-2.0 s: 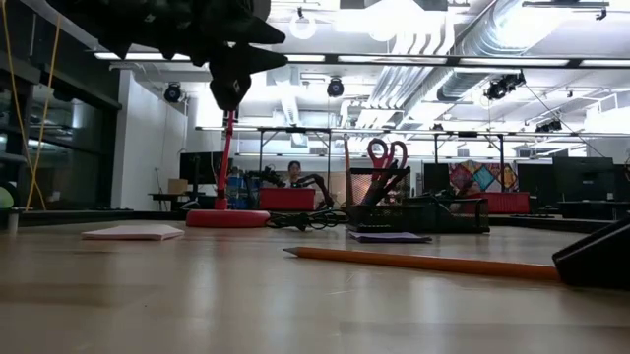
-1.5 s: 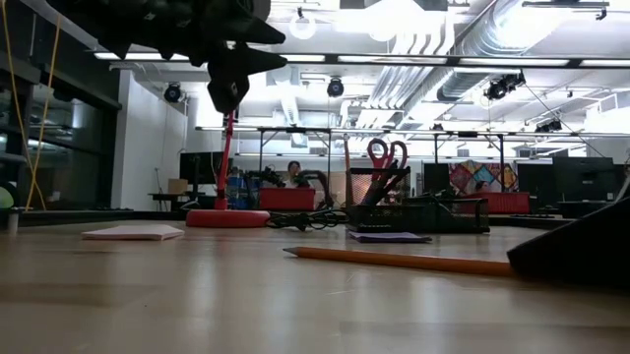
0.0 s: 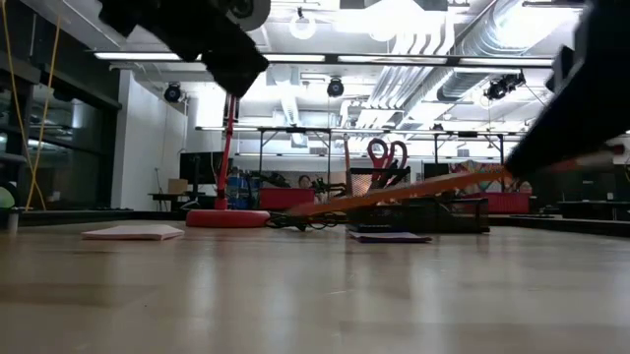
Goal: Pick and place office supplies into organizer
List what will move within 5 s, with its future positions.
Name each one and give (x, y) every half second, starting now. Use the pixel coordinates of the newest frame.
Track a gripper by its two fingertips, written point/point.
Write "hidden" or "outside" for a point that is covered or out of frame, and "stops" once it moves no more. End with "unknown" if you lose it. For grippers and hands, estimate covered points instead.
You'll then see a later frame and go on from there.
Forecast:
orange pencil: (455, 181) (411, 145) (366, 114) (340, 93) (330, 78) (329, 75) (293, 103) (303, 69) (310, 40) (307, 27) (306, 20)
robot's left gripper: (267, 71)/(255, 57) (284, 100)/(273, 93) (293, 108)/(277, 97) (282, 115)/(262, 106) (277, 123)/(258, 114) (262, 131)/(261, 130) (228, 147)/(228, 146) (275, 104)/(275, 103) (304, 65)/(305, 64) (317, 36)/(317, 36) (317, 35)/(317, 35)
robot's right gripper: (511, 177)/(510, 177) (449, 113)/(449, 114) (404, 96)/(404, 96) (380, 80)/(380, 80) (363, 62)/(363, 62) (364, 61)/(364, 61) (371, 63)/(377, 75) (421, 9)/(438, 33) outside/(410, 8) outside outside

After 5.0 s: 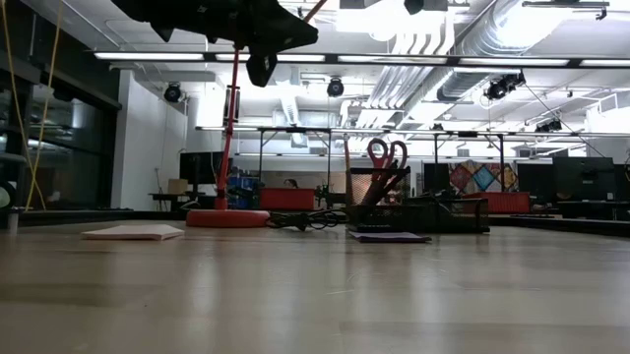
orange pencil: (306, 20) (309, 20) (357, 52) (363, 96) (363, 136) (354, 165) (361, 174) (366, 173) (374, 175) (388, 182) (388, 182)
red-handled scissors: (381, 176) (381, 176) (381, 176) (381, 176) (381, 176) (384, 176) (395, 177) stops
orange pencil: (349, 179) (349, 179) (349, 179) (349, 179) (349, 179) (350, 179) (354, 179) (360, 180) stops
robot's left gripper: (317, 35)/(317, 35) (309, 48)/(309, 43) (255, 74)/(254, 61) (212, 52)/(212, 42) (200, 44)/(201, 33) (199, 47)/(200, 36) (198, 49)/(199, 38) (198, 49)/(199, 38) (198, 49)/(199, 38) (201, 47)/(199, 37) (205, 72)/(199, 61)
robot's right gripper: outside outside (359, 8)/(359, 9) (365, 71)/(365, 71) (349, 95)/(349, 95) (338, 127)/(338, 127) (343, 136)/(343, 136) (356, 148)/(359, 148) (361, 129)/(372, 129) (333, 51)/(345, 69) (355, 59)/(372, 81)

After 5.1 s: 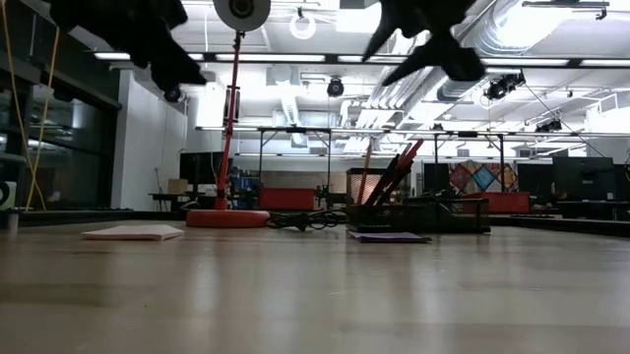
robot's left gripper: (205, 80)/(199, 69) (214, 130)/(208, 122) (227, 132)/(219, 123) (228, 131)/(221, 121) (233, 127)/(226, 118) (230, 128)/(222, 117) (228, 128)/(221, 116) (235, 123)/(230, 111) (241, 117)/(237, 104) (239, 121)/(234, 108) (239, 128)/(234, 116)
robot's right gripper: (363, 62)/(381, 83) (426, 120)/(453, 132) (399, 164)/(424, 174) (379, 148)/(401, 160) (316, 94)/(331, 112) (322, 89)/(338, 110) (407, 122)/(419, 146) (425, 193)/(444, 212) (410, 214)/(433, 228) (398, 226)/(420, 240) (395, 238)/(414, 250)

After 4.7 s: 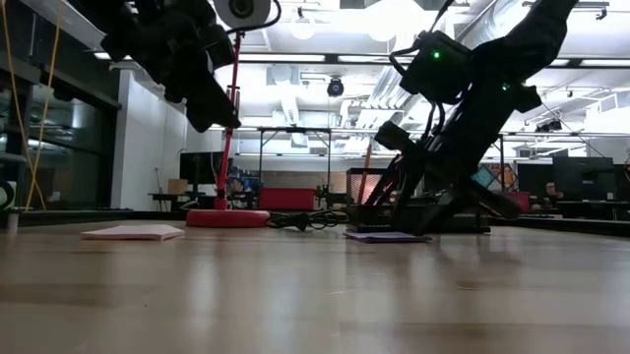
purple sticky note pad: (387, 237) (368, 237) (349, 237) (341, 237) (341, 237) stops
robot's left gripper: (239, 125)/(234, 112) (239, 129)/(234, 116) (239, 128)/(233, 115) (239, 128)/(233, 115) (257, 140)/(257, 139) (270, 192)/(270, 192) (295, 228)/(295, 228) (303, 234)/(303, 234) (308, 230)/(308, 230) (309, 238)/(309, 238) (305, 248)/(305, 248)
robot's right gripper: (391, 225)/(413, 240) (395, 249)/(399, 252) (382, 240)/(382, 240) (367, 193)/(367, 193) (359, 181)/(359, 181) (374, 192)/(386, 205) (378, 198)/(396, 216) (392, 215)/(412, 230) (373, 235)/(394, 252) (354, 227)/(372, 246) (349, 223)/(367, 242)

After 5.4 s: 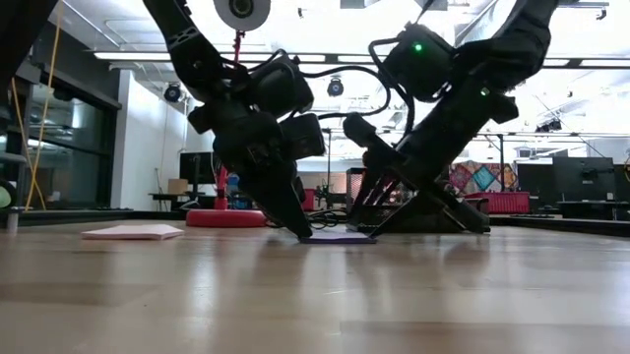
purple sticky note pad: (337, 238) (334, 238) (331, 239) (324, 241) (315, 240) (315, 240) (318, 240) stops
robot's left gripper: (303, 250)/(303, 250) (300, 251)/(300, 251) (300, 251)/(300, 251) (291, 236)/(290, 235) (287, 206)/(283, 202) (295, 219)/(294, 219) (287, 258)/(287, 258) (290, 258)/(290, 258) (286, 257)/(286, 257) stops
robot's right gripper: (348, 225)/(367, 243) (338, 214)/(356, 234) (355, 227)/(365, 237) (365, 238)/(366, 238) (344, 214)/(347, 218) (355, 228)/(372, 243) (359, 231)/(376, 246) (340, 208)/(356, 226) (362, 232)/(380, 248) (358, 253)/(377, 269) (337, 240)/(338, 242)

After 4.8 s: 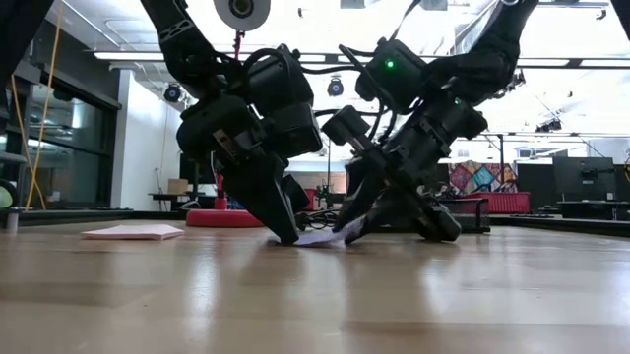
purple sticky note pad: (321, 237) (321, 237) (404, 182) (485, 141) (476, 160) (455, 182) (446, 185) (443, 193) (442, 201) (441, 210) (441, 219)
robot's left gripper: (287, 256)/(287, 256) (274, 228)/(274, 228) (281, 170)/(278, 168) (277, 173)/(268, 162) (295, 149)/(290, 138) (301, 142)/(296, 130) (302, 146)/(298, 136) (307, 144)/(303, 135) (307, 143)/(304, 134) (307, 143)/(304, 133) (294, 155)/(290, 147)
robot's right gripper: (336, 237)/(346, 247) (340, 238)/(340, 238) (409, 168)/(409, 168) (489, 128)/(489, 128) (477, 144)/(477, 144) (449, 172)/(449, 172) (448, 172)/(448, 172) (442, 183)/(442, 183) (438, 196)/(438, 196) (430, 195)/(442, 202) (441, 180)/(458, 187)

